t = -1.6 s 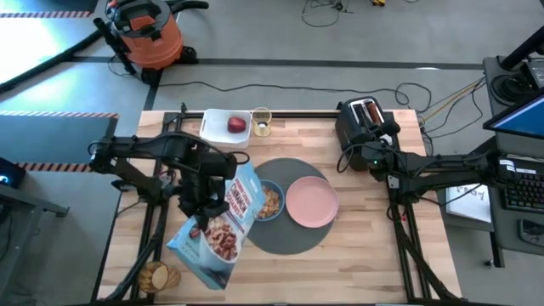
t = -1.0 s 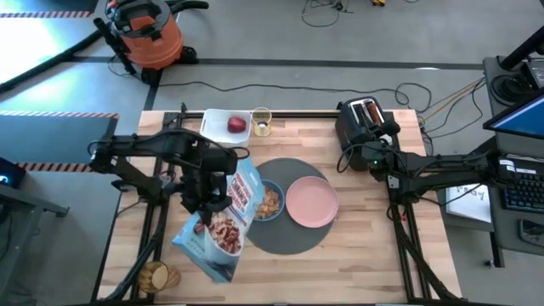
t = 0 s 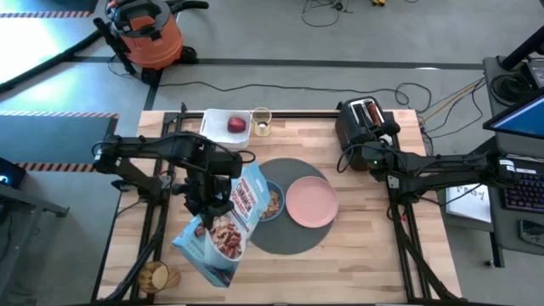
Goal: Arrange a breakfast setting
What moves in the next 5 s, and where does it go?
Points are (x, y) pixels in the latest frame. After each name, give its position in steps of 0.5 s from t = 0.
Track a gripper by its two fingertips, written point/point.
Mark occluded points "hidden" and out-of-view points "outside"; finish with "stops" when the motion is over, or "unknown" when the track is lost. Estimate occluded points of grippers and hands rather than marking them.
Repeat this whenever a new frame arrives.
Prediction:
blue cereal box: (224, 224) (224, 222) (224, 219) (223, 217) (227, 215) (230, 212) (214, 193) (199, 173) (190, 163) (181, 155) (176, 144)
robot's left gripper: (204, 226)/(209, 229) (205, 224)/(209, 227) (203, 225)/(207, 229) (197, 232)/(201, 237) (203, 238)/(207, 243) (206, 241)/(211, 245) (195, 221)/(201, 224) (187, 202)/(193, 204) (188, 196)/(193, 197) (186, 190)/(192, 190) (183, 177)/(190, 176)

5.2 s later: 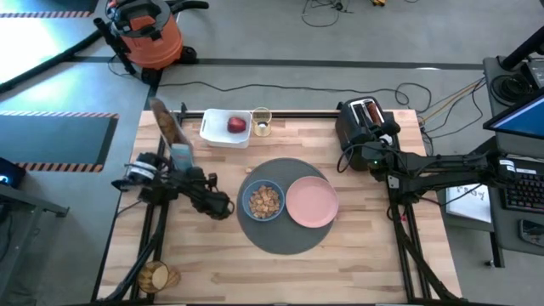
blue cereal box: (174, 139) (174, 131) (174, 125) stops
robot's left gripper: (181, 172)/(188, 170) (179, 163)/(186, 162) (175, 158)/(184, 155) (177, 160)/(188, 157) (181, 181)/(196, 177) (204, 186)/(219, 189) (222, 178)/(237, 187) (212, 167)/(224, 175) (220, 171)/(228, 184) (221, 172)/(230, 182) (226, 168)/(236, 180)

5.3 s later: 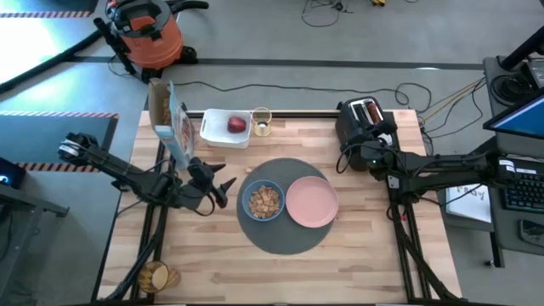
robot's right gripper: (357, 120)/(361, 118) (336, 126)/(339, 125) (337, 121)/(340, 120) (348, 107)/(353, 106) (358, 106)/(365, 104) (365, 106)/(374, 104) stops

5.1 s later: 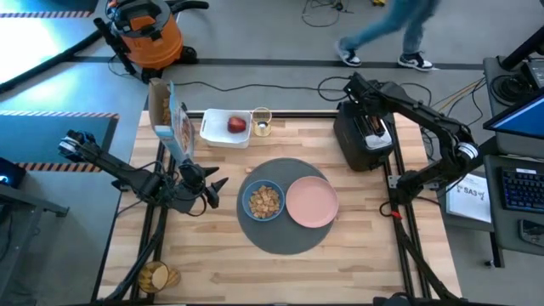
slice of toast: (374, 122) (372, 119) (371, 115) (358, 128) (343, 143) (332, 165) (327, 185) (321, 191) (317, 193) stops
robot's right gripper: (367, 108)/(372, 108) (368, 109)/(370, 109) (369, 103)/(370, 103) (373, 87)/(373, 87) (345, 110)/(345, 110) (324, 163)/(324, 163) (320, 172)/(321, 172) (310, 178)/(310, 178) (308, 193)/(308, 192) stops

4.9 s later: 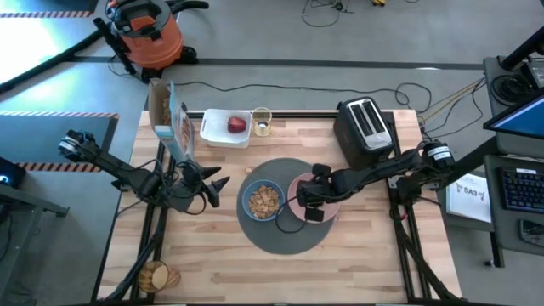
white plastic basket: (225, 128) (225, 128) (225, 128) (225, 128) (225, 128) (224, 129) (220, 134) (217, 138) (221, 147) (229, 158) (244, 184)
robot's left gripper: (222, 168)/(230, 177) (223, 170)/(230, 179) (237, 174)/(243, 183) (233, 159)/(241, 170) (237, 140)/(243, 151) (242, 136)/(247, 145) (242, 139)/(246, 145) (242, 144)/(242, 144) (245, 151)/(245, 151) (248, 164)/(248, 164) (250, 206)/(250, 206)
robot's right gripper: (307, 195)/(308, 191) (306, 195)/(307, 187) (302, 170)/(304, 164) (303, 156)/(304, 149) (305, 149)/(307, 143) (306, 151)/(308, 144) (308, 152)/(309, 146) (308, 152)/(309, 146) (308, 152)/(309, 146) (311, 152)/(312, 145) (311, 179)/(309, 172)

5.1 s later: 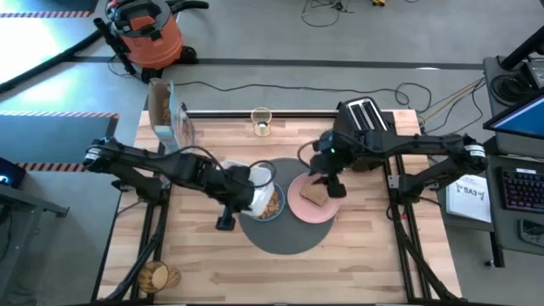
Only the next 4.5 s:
white plastic basket: (246, 188) (264, 207) (275, 208) (285, 209) (290, 206) (291, 202) (292, 200) (320, 200) (347, 225) (371, 251)
red apple: hidden (253, 191) (266, 191) (279, 191) (286, 189) (289, 185) (293, 184) (325, 186) (345, 212) (361, 237)
robot's left gripper: (252, 209)/(252, 209) (267, 233)/(267, 233) (278, 239)/(278, 239) (283, 238)/(283, 238) (289, 234)/(289, 234) (290, 233)/(290, 233) (293, 222)/(289, 230) (286, 204)/(283, 213) (284, 209)/(280, 218) (286, 214)/(284, 223)
robot's right gripper: (311, 184)/(309, 177) (315, 206)/(311, 199) (311, 212)/(307, 204) (316, 221)/(312, 214) (316, 224)/(313, 219) (316, 223)/(316, 223) (317, 223)/(317, 223) (337, 223)/(337, 223) (363, 253)/(363, 253) (388, 283)/(388, 283)

